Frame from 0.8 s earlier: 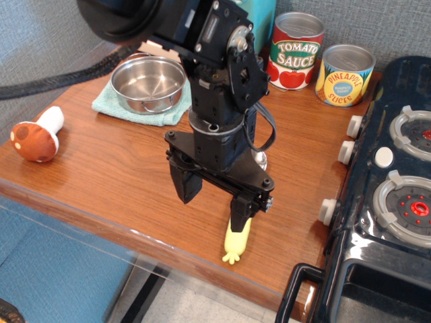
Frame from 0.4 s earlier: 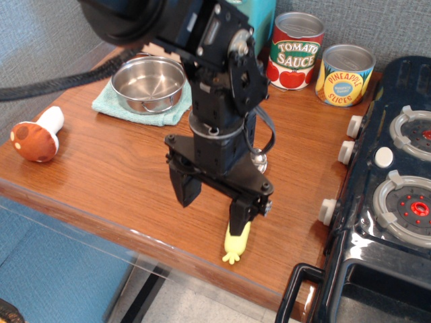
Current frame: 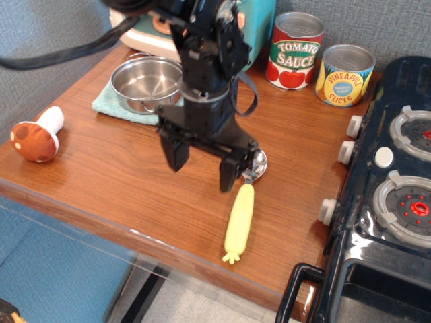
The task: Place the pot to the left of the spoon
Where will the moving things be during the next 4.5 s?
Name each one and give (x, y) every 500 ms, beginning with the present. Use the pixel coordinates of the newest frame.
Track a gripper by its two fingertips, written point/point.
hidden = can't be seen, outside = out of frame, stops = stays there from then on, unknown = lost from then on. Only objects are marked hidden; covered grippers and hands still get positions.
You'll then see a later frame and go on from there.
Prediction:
small steel pot: (148, 85) (148, 85) (148, 85) (143, 86) (141, 87) (152, 88) (169, 99) (171, 149) (159, 177) (150, 186)
black robot gripper: (176, 171)/(225, 192) (123, 116)/(172, 127) (69, 83)/(116, 85) (72, 105)/(119, 97) (88, 100)/(125, 100) (108, 100)/(125, 97) (122, 100)/(135, 100) (120, 139)/(132, 142) (106, 170)/(119, 173) (96, 174)/(119, 180)

